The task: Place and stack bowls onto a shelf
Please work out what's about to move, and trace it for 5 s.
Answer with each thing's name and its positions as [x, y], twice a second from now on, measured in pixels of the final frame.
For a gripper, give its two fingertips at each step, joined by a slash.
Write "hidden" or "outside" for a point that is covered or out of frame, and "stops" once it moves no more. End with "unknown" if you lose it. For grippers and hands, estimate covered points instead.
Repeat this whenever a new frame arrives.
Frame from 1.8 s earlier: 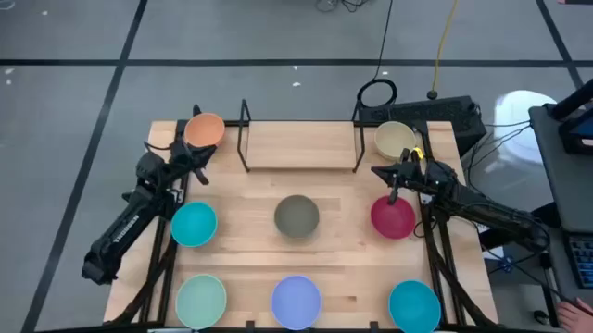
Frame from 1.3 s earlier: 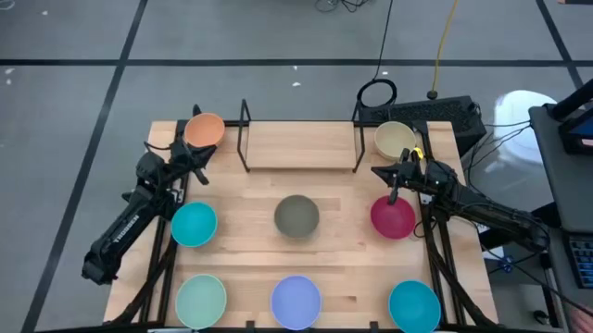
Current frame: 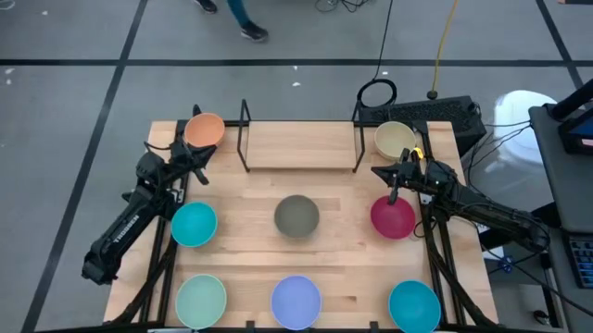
robot's left gripper: [217, 147]/[218, 148] [217, 147]/[218, 148] [217, 147]/[218, 148] [217, 146]/[218, 147] [206, 138]/[207, 140] [201, 127]/[202, 129] [221, 127]/[221, 128] [228, 135]/[228, 136] [231, 134]/[230, 137] [250, 157]/[248, 163] [261, 177]/[260, 183]
robot's right gripper: [370, 170]/[370, 170] [370, 170]/[370, 170] [370, 170]/[370, 170] [370, 170]/[370, 170] [373, 165]/[373, 165] [379, 156]/[379, 156] [381, 153]/[381, 153] [381, 153]/[381, 153] [381, 153]/[381, 153] [382, 151]/[382, 151] [379, 156]/[379, 156]

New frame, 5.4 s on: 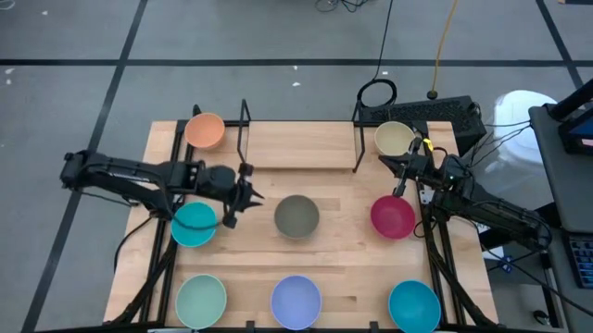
gray bowl: [296, 216] [296, 216] [296, 216] [296, 216] [296, 216] [299, 216] [305, 214] [306, 212] [307, 212] [301, 204] [296, 176]
robot's left gripper: [265, 199]/[263, 205] [274, 220]/[272, 225] [276, 223]/[273, 227] [274, 220]/[271, 223] [275, 221]/[271, 224] [284, 224]/[280, 226] [287, 223]/[283, 226] [291, 224]/[288, 227] [292, 224]/[289, 228] [292, 224]/[291, 224] [295, 199]/[295, 199]

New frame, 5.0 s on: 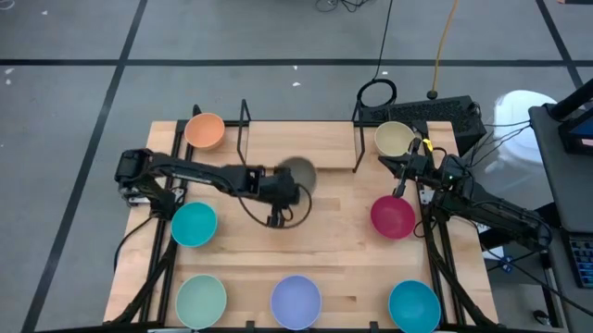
gray bowl: [296, 176] [273, 147] [265, 137] [266, 139] stops
robot's left gripper: [295, 199]/[295, 199] [281, 157]/[281, 157] [278, 156]/[278, 156] [278, 157]/[280, 160] [286, 146]/[289, 151] [298, 140]/[300, 147] [283, 140]/[286, 147] [262, 131]/[265, 139] [237, 141]/[239, 148] [210, 137]/[213, 145] [208, 151]/[211, 158]
robot's right gripper: [378, 157]/[378, 157] [378, 157]/[378, 157] [378, 157]/[378, 157] [378, 157]/[378, 157] [378, 157]/[378, 157] [386, 149]/[386, 149] [385, 149]/[385, 149] [388, 154]/[388, 154] [403, 156]/[403, 156] [402, 160]/[404, 155] [413, 167]/[415, 162]

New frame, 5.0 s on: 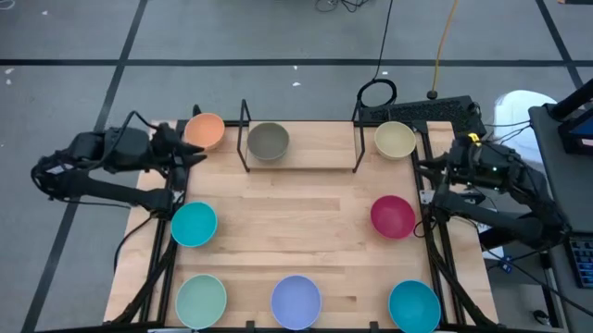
magenta bowl: [393, 216] [393, 216] [393, 216] [393, 216] [393, 216] [393, 216] [393, 216] [392, 216] [382, 212] [360, 195] [337, 176]
robot's left gripper: [208, 151]/[211, 158] [217, 165]/[219, 171] stops
robot's right gripper: [413, 167]/[415, 162] [408, 184]/[409, 178] [408, 191]/[409, 186] [402, 198]/[403, 193] [395, 197]/[396, 192] [392, 198]/[393, 193] [388, 198]/[389, 194] [383, 199]/[383, 194] [378, 194]/[378, 194] [365, 182]/[365, 182] [338, 152]/[338, 152]

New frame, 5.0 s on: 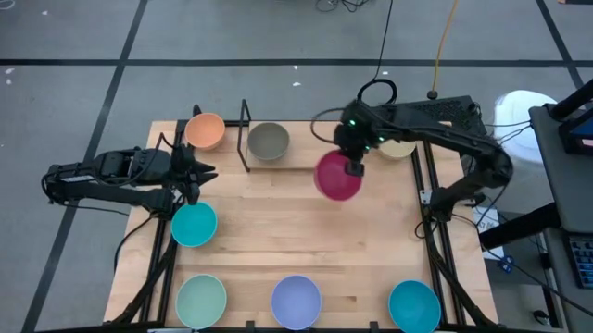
magenta bowl: [337, 176] [328, 154] [330, 142] [329, 140] [329, 144] stops
robot's left gripper: [217, 170]/[220, 175] [217, 170]/[220, 176] [217, 170]/[220, 176] [217, 170]/[220, 176] [217, 170]/[220, 176] [217, 170]/[220, 176] [217, 170]/[220, 175] [236, 192]/[238, 198] [267, 248]/[267, 254] [280, 269]/[282, 276] [284, 273]/[287, 280]
robot's right gripper: [338, 152]/[338, 152] [331, 134]/[331, 134] [333, 121]/[333, 121] [333, 124]/[333, 124] [333, 127]/[333, 127] [331, 129]/[332, 126] [327, 120]/[329, 114] [350, 99]/[352, 91] [370, 105]/[372, 96] [373, 108]/[375, 99] [373, 109]/[375, 100]

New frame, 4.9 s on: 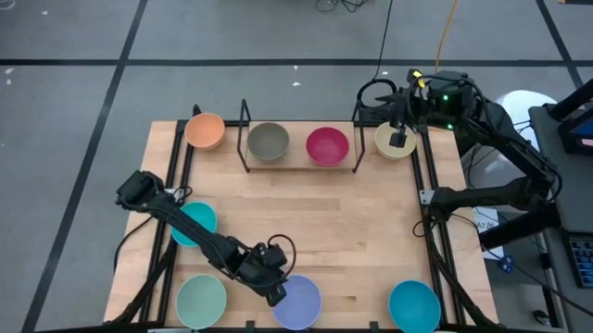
lavender bowl: [296, 302] [296, 302] [295, 302] [287, 287] [281, 259] [277, 186] [270, 140] [266, 129] [268, 135] stops
robot's left gripper: [285, 274]/[287, 281] [283, 273]/[286, 279] [283, 280]/[286, 286] [283, 279]/[283, 279] [274, 241]/[274, 241] [267, 171]/[267, 171] [258, 125]/[258, 125] [253, 121]/[253, 121] [254, 128]/[255, 128] stops

